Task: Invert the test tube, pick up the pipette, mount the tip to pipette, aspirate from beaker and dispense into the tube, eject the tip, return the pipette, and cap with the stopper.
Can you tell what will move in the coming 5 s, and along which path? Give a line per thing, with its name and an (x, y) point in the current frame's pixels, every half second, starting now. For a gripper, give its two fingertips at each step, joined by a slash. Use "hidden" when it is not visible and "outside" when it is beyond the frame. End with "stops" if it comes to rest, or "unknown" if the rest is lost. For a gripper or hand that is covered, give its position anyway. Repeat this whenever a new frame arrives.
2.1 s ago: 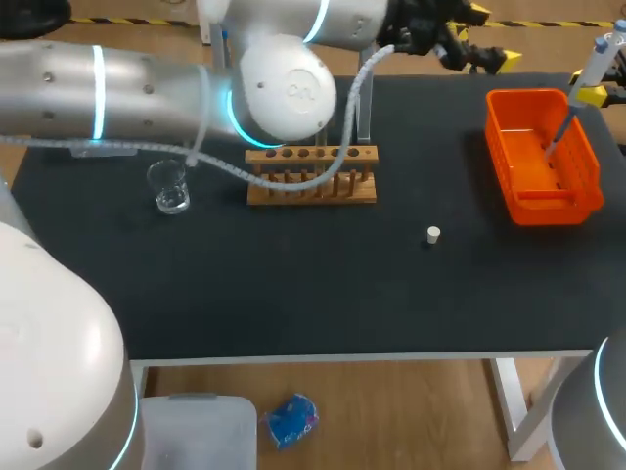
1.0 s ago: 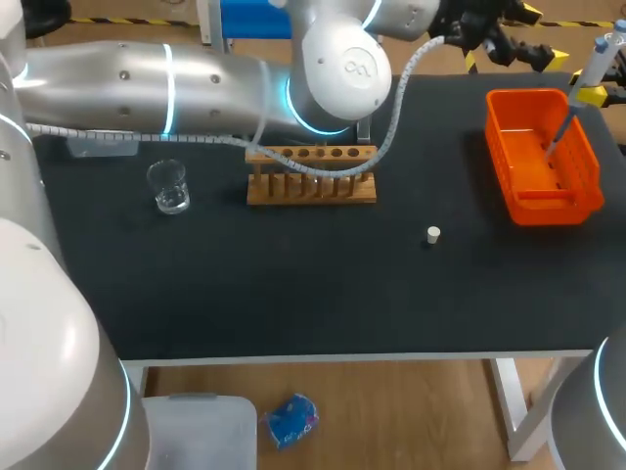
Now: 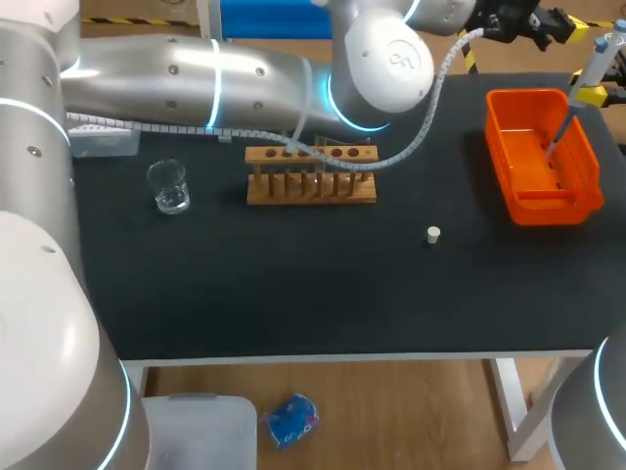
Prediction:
robot's left gripper: (587, 28)/(587, 28) (594, 26)/(594, 26) (604, 28)/(604, 28) (608, 26)/(608, 26) (608, 29)/(608, 29) (604, 32)/(604, 32) (603, 36)/(603, 36) (601, 40)/(601, 40) (604, 35)/(604, 35) (602, 29)/(602, 29) (589, 22)/(589, 23)

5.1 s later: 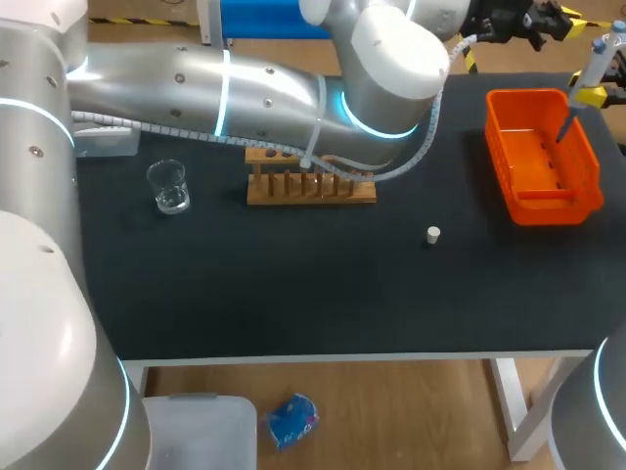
robot's left gripper: (583, 19)/(585, 23) (546, 18)/(565, 48) (503, 31)/(526, 67) (486, 35)/(508, 73) (428, 48)/(442, 86) (418, 46)/(430, 85) (396, 74)/(411, 113) (371, 92)/(388, 130) (370, 94)/(386, 132) stops

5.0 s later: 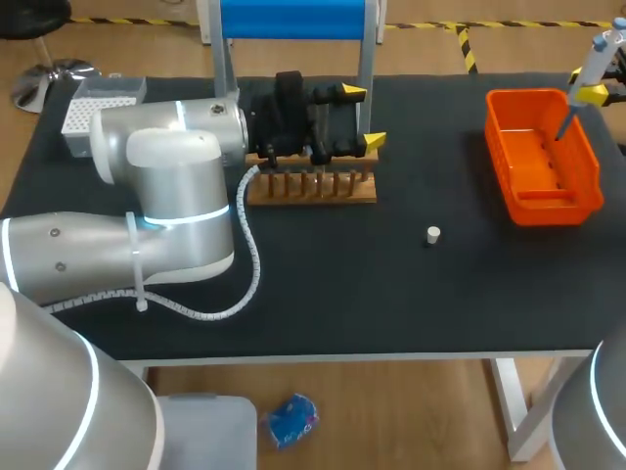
grey and blue pipette: (590, 75) (556, 87) (522, 99) (488, 111) (453, 121) (417, 132) (392, 136) (382, 129) (374, 124) stops
robot's right gripper: (574, 91)/(568, 80) (523, 115)/(518, 103) (475, 126)/(471, 114) (475, 127)/(472, 115) (437, 152)/(434, 140) (395, 156)/(391, 144) (370, 149)/(366, 138) (360, 143)/(356, 132) (357, 142)/(354, 131) stops

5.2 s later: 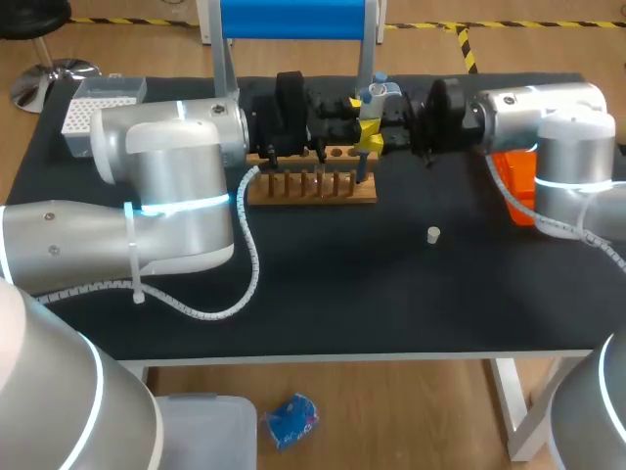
grey and blue pipette: (371, 121) (370, 120) (370, 120) (358, 117) (329, 108) (291, 105) (245, 104) (211, 98) (205, 96) stops
robot's left gripper: (374, 109)/(380, 121) (374, 109)/(379, 119) (374, 109)/(379, 119) (374, 109)/(379, 119) (364, 94)/(369, 105) (292, 90)/(299, 99) (264, 103)/(271, 112) (208, 78)/(216, 87) (202, 79)/(211, 88) stops
robot's right gripper: (353, 140)/(350, 129) (356, 149)/(348, 121) (395, 159)/(385, 119) (429, 166)/(422, 125) (428, 167)/(422, 125) (428, 167)/(422, 125) (428, 167)/(422, 126) (428, 167)/(423, 126) (428, 166)/(423, 125) (390, 84)/(395, 47) (345, 46)/(352, 10)

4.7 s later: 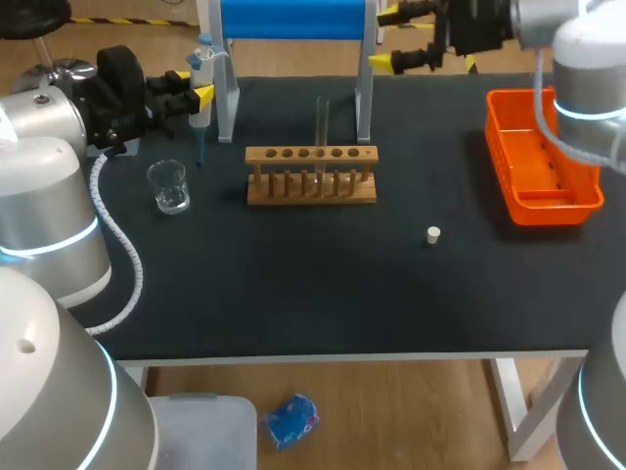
grey and blue pipette: (202, 94) (202, 94) (202, 94) (202, 94) (202, 94) (207, 68) (217, 41) (223, 38) (219, 37) (226, 34) (238, 29)
robot's left gripper: (203, 79)/(211, 88) (203, 79)/(211, 88) (203, 79)/(211, 88) (203, 79)/(211, 88) (203, 79)/(212, 88) (206, 55)/(217, 61) (215, 29)/(226, 34) (223, 25)/(234, 30) (222, 25)/(233, 30) (222, 19)/(234, 21) (232, 17)/(245, 18)
robot's right gripper: (367, 62)/(373, 25) (335, 40)/(344, 7) (314, 55)/(325, 23) (309, 52)/(320, 20) stops

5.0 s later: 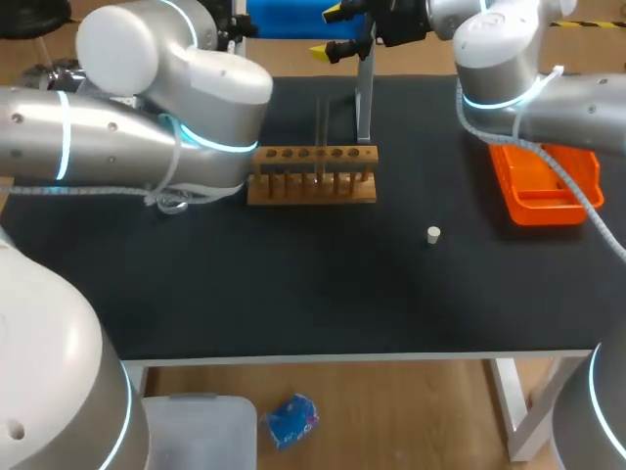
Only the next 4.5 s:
robot's left gripper: (232, 17)/(245, 18) (231, 16)/(243, 17) (231, 17)/(244, 17) (230, 19)/(242, 19) (231, 19)/(244, 19) (233, 21)/(246, 21) (235, 23)/(247, 23) (231, 25)/(252, 26) (220, 22)/(265, 23) (222, 4)/(267, 13)

